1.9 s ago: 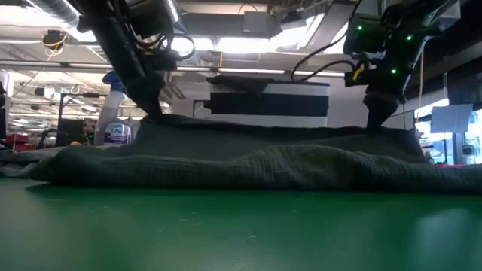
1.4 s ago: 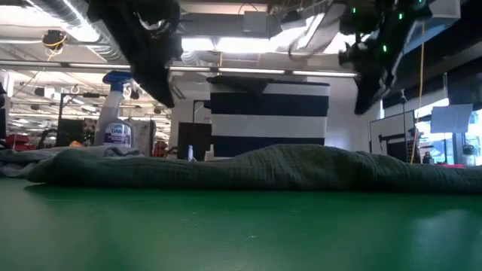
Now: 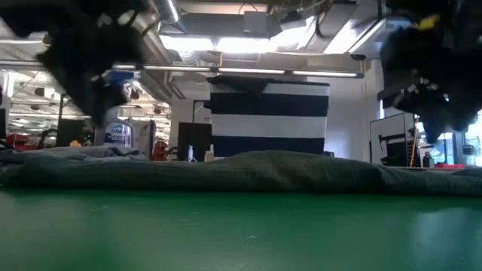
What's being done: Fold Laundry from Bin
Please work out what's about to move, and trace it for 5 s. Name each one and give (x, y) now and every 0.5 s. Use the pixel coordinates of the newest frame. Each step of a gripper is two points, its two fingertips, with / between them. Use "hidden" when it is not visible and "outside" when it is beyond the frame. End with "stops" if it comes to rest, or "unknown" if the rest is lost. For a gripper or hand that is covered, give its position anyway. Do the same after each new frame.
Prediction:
dark green cloth garment: (261, 175) (260, 175) (259, 175) (259, 175) (259, 175) (259, 175) (259, 175) (259, 175) (256, 163) (252, 141) (249, 118)
robot's left gripper: (101, 126)/(88, 114) (95, 157)/(81, 150) (86, 131)/(64, 115) (169, 80)/(160, 68) (147, 83)/(128, 67) (58, 130)/(14, 114) (49, 186)/(6, 193) (29, 192)/(13, 195) (29, 193)/(27, 193) outside outside
robot's right gripper: (459, 134)/(434, 146) (453, 176)/(430, 181) outside/(475, 158) (415, 89)/(390, 99) (467, 91)/(427, 110) outside/(462, 135) outside/(450, 151) outside/(471, 176) outside outside outside

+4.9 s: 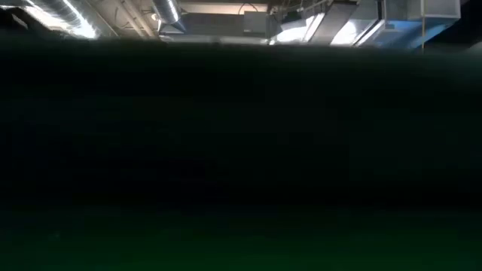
dark green cloth garment: (249, 124) (249, 94) (255, 145) (257, 151) (260, 158) (262, 166) (261, 172) (261, 171) (264, 171) (271, 172) (271, 171)
robot's left gripper: outside (76, 4)/(75, 4) (94, 110)/(94, 110) (110, 118)/(108, 118) (123, 103)/(118, 102) (160, 138)/(158, 133) (94, 180)/(88, 179) (230, 89)/(232, 80) (242, 179)/(245, 179) (226, 158)/(227, 157) (184, 139)/(182, 134)
robot's right gripper: outside outside (461, 117)/(461, 118) (431, 130)/(431, 130) (426, 118)/(429, 120) (357, 108)/(355, 120) (409, 187)/(402, 186) (305, 98)/(307, 110) (279, 188)/(284, 189) (288, 179)/(291, 180) (282, 117)/(279, 130)

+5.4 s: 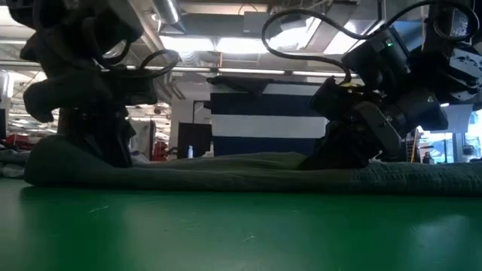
dark green cloth garment: (267, 173) (264, 173) (267, 175) (259, 174) (259, 174) (245, 174) (245, 174) (245, 174) (244, 174) (242, 174) (239, 171)
robot's left gripper: (114, 199)/(110, 200) (182, 118)/(182, 114) (126, 194)/(125, 195) (181, 89)/(181, 83) (173, 178)/(171, 177) (137, 146)/(134, 144) (224, 89)/(225, 82) (230, 112)/(229, 108) (232, 114)/(232, 111) (233, 114)/(233, 110) (251, 170)/(250, 168)
robot's right gripper: (302, 207)/(297, 205) (269, 110)/(267, 121) (283, 199)/(284, 197) (296, 83)/(292, 102) outside outside outside (446, 142)/outside (409, 165)/(453, 200) (414, 185)/(426, 195) (416, 161)/(417, 162)

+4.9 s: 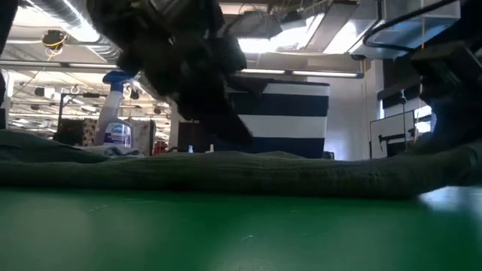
dark green cloth garment: (241, 173) (232, 163) (211, 153) (188, 145) (168, 140) (147, 139) (128, 141) (119, 143) (115, 148) stops
robot's left gripper: (253, 146)/(252, 142) (265, 185)/(265, 184) (203, 111)/(200, 106) (165, 183)/(160, 184) (150, 120)/(144, 117) (67, 176)/(63, 173) (73, 175)/(69, 173) (58, 141)/(54, 137) (89, 80)/(87, 77) (79, 86)/(77, 77) (54, 128)/(60, 110)
robot's right gripper: (420, 170)/(421, 171) (374, 88)/(375, 89) (329, 51)/(330, 52) (276, 33)/(277, 34) (203, 28)/(204, 30) (177, 37)/(178, 39) (115, 73)/(116, 75) (103, 77)/(108, 88) (101, 55)/(113, 86) (126, 15)/(143, 46) (209, 86)/(229, 97)

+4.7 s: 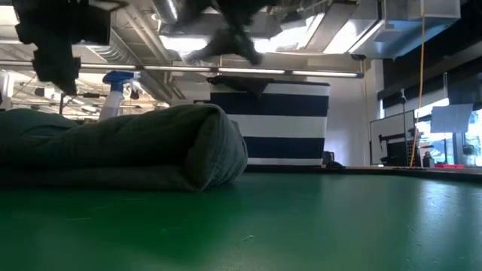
dark green cloth garment: (113, 150) (113, 150) (113, 150) (112, 150) (111, 150) (111, 149) (111, 149) (111, 162) stops
robot's left gripper: (71, 94)/(69, 76) (56, 144)/(63, 127) (71, 153)/(74, 146) (71, 160)/(72, 158) (84, 110)/(84, 110) (66, 127)/(66, 127) (114, 73)/(110, 62) (51, 185)/(49, 180) (73, 127)/(66, 115) (47, 182)/(42, 177) (76, 124)/(67, 113)
robot's right gripper: (167, 40)/(187, 64) (211, 87)/(229, 97) (210, 87)/(228, 96) (209, 86)/(229, 96) (209, 86)/(229, 96) (209, 87)/(229, 97) (156, 92)/(178, 106) (143, 173)/(168, 174) (155, 87)/(175, 96) (187, 177)/(203, 173) (169, 109)/(186, 116)

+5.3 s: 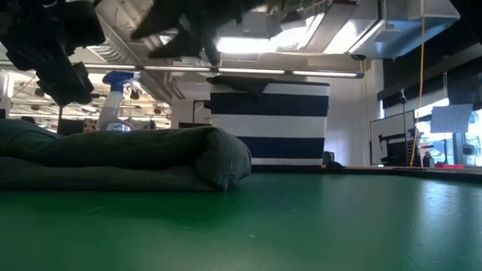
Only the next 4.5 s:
dark green cloth garment: (111, 160) (111, 160) (110, 164) (105, 165) (103, 167) (95, 163) stops
robot's left gripper: (86, 101)/(77, 87) (81, 135)/(72, 127) (42, 183)/(33, 178) (72, 119)/(58, 107) (11, 166)/outside (122, 92)/(116, 77) (132, 157)/(129, 145) (133, 187)/(130, 183) (134, 182)/(133, 181) (137, 178)/(137, 178)
robot's right gripper: (134, 45)/(151, 62) (138, 104)/(156, 118) (160, 179)/(178, 181) (109, 89)/(128, 108) (136, 143)/(154, 150) (211, 76)/(222, 92) (292, 174)/(292, 175) (292, 186)/(291, 188) (236, 141)/(249, 158) (206, 136)/(228, 169)

